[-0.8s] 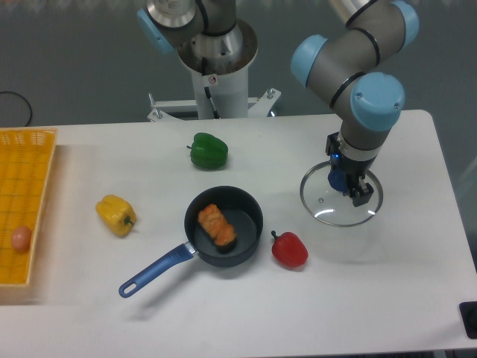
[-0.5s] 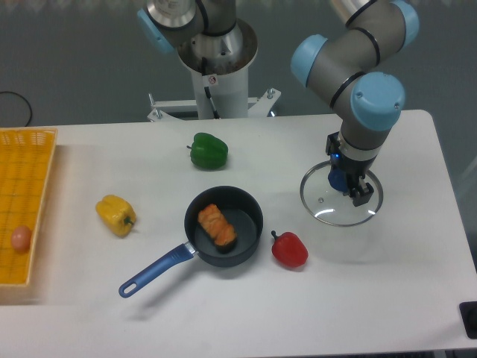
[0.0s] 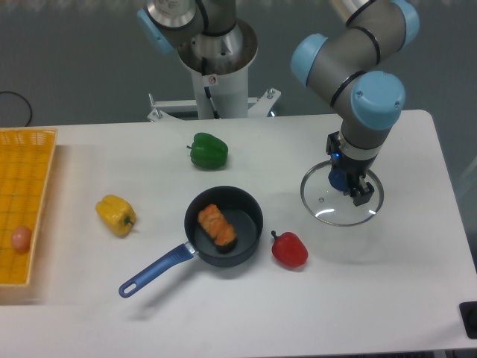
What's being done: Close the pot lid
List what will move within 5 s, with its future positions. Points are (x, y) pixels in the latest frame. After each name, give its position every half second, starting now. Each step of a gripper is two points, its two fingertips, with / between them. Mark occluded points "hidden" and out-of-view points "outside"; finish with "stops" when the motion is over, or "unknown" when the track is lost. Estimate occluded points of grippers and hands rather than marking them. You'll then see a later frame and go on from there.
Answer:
glass pot lid with blue knob: (342, 192) (321, 189) (297, 189) (266, 197) (242, 201) (229, 206) (225, 211) (221, 215) (221, 217) stops
gripper: (350, 196)/(337, 173) (339, 192)/(327, 168) (302, 193)/(290, 169) (273, 200)/(261, 176) (248, 204)/(235, 180) (235, 208)/(222, 184) (231, 215)/(217, 192) (227, 219)/(213, 196) (227, 221)/(213, 198) stops

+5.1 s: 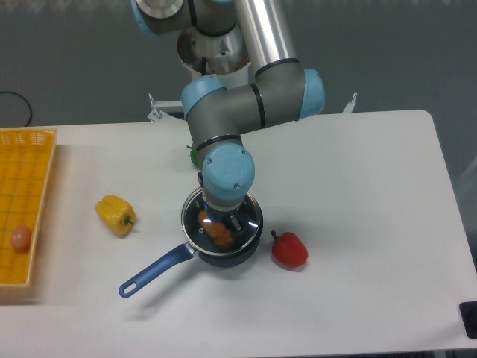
gripper: (227, 223)/(213, 200) (226, 224)/(212, 201) (226, 224)/(212, 201) (226, 224)/(212, 201) (228, 224)/(214, 201) (230, 224)/(216, 201) (230, 224)/(216, 202) (231, 225)/(217, 203) (234, 230)/(215, 200) (237, 227)/(215, 193) (306, 213)/(285, 177)

